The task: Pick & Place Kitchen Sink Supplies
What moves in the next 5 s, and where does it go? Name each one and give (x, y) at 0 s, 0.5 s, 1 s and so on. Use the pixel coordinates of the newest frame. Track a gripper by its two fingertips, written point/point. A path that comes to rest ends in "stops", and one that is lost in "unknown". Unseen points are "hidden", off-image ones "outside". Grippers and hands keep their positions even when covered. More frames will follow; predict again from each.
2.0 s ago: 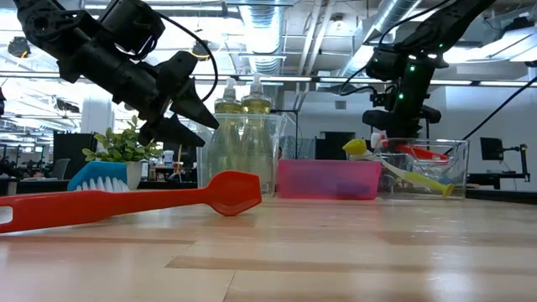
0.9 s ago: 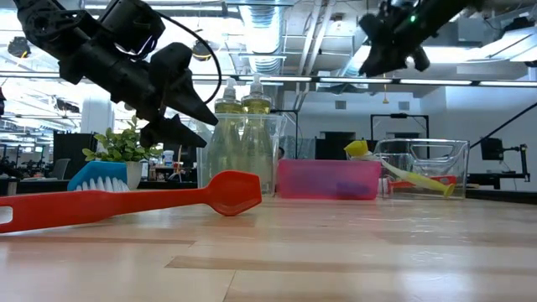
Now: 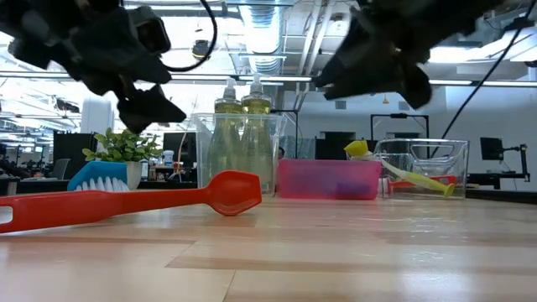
red dish brush: (128, 201) (128, 201) (128, 201) (128, 201) (128, 201) (128, 201) (131, 189) (134, 177) (201, 5) hidden hidden
left gripper: (170, 79)/(185, 117) (176, 81)/(184, 118) (193, 119)/(199, 144) (158, 190)/(181, 186) (165, 194)/(180, 190) (185, 198)/(181, 211) (197, 194)/(196, 197) (210, 190)/(211, 183) (210, 0)/(215, 0) outside outside
right gripper: (313, 82)/(326, 97) (364, 118)/(373, 131) (409, 154)/(415, 159) (409, 155)/(416, 159) (405, 151)/(412, 156) (403, 149)/(409, 154) (396, 141)/(404, 151) (390, 133)/(399, 147) (322, 3)/(327, 31) (231, 0)/(273, 0) (232, 0)/(264, 0)

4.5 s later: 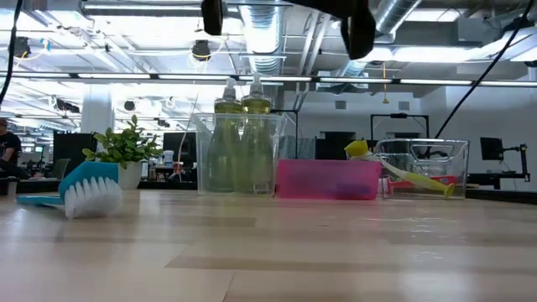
red dish brush: hidden hidden hidden (206, 2) (265, 16) (362, 53) (409, 101) (417, 183) (419, 191) stops
blue dish brush: (76, 191) (76, 191) (76, 191) (76, 191) (76, 191) (76, 191) (76, 191) (76, 191) (76, 191) (91, 158) (107, 126)
yellow dish brush: (399, 169) (399, 169) (399, 169) (399, 169) (399, 169) (399, 169) (399, 169) (408, 178) stops
left gripper: outside outside outside outside outside outside (153, 85)/(147, 65) (121, 120)/(136, 86) (44, 158)/(71, 176) (77, 141)/(97, 148) (111, 123)/(124, 119)
right gripper: (231, 0)/(273, 0) (232, 0)/(264, 0) (233, 0)/(255, 0) (233, 0)/(248, 0) outside (357, 36)/(365, 36) (399, 96)/(406, 94) (390, 118)/(402, 117) (383, 86)/(398, 87) (344, 61)/(357, 67) (304, 35)/(316, 47)

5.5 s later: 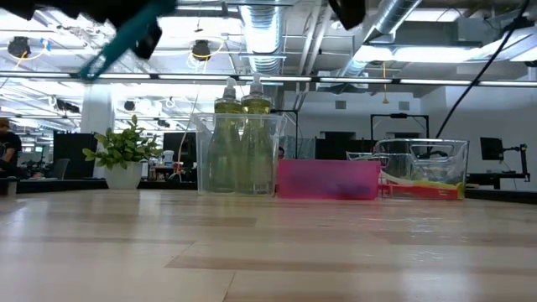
blue dish brush: (131, 32) (137, 16) (142, 11) (154, 14) (162, 15) (179, 15) (251, 28) (332, 40) (382, 76) (394, 121) (396, 163)
left gripper: (159, 10)/(166, 5) (165, 3)/(175, 1) (170, 0)/(179, 0) (177, 0)/(185, 0) (181, 0)/(188, 0) (176, 0)/(189, 0) (166, 0)/(188, 3) (157, 0)/(181, 2) (152, 0)/(176, 4) stops
right gripper: outside outside outside outside outside outside (268, 0)/(279, 0) (325, 15)/(336, 17) (370, 60)/(380, 61) (381, 93)/(390, 93) (384, 113)/(393, 112)

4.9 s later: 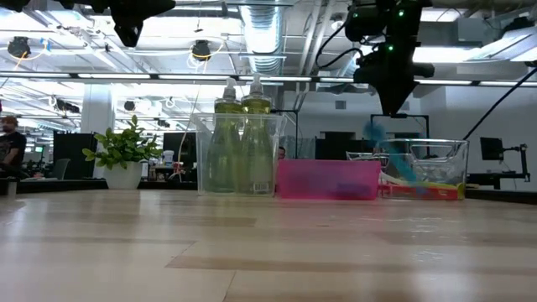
blue dish brush: (396, 158) (398, 183) stops
left gripper: (151, 0)/(175, 6) (151, 0)/(175, 6) (141, 0)/(163, 4) (131, 0)/(151, 2) (122, 0)/(138, 0) (126, 21)/(139, 35) (129, 53)/(138, 75) (133, 65)/(141, 85) stops
right gripper: (385, 116)/(393, 116) (381, 102)/(395, 99) outside outside outside outside (450, 40)/(437, 64) (449, 54)/(435, 76) stops

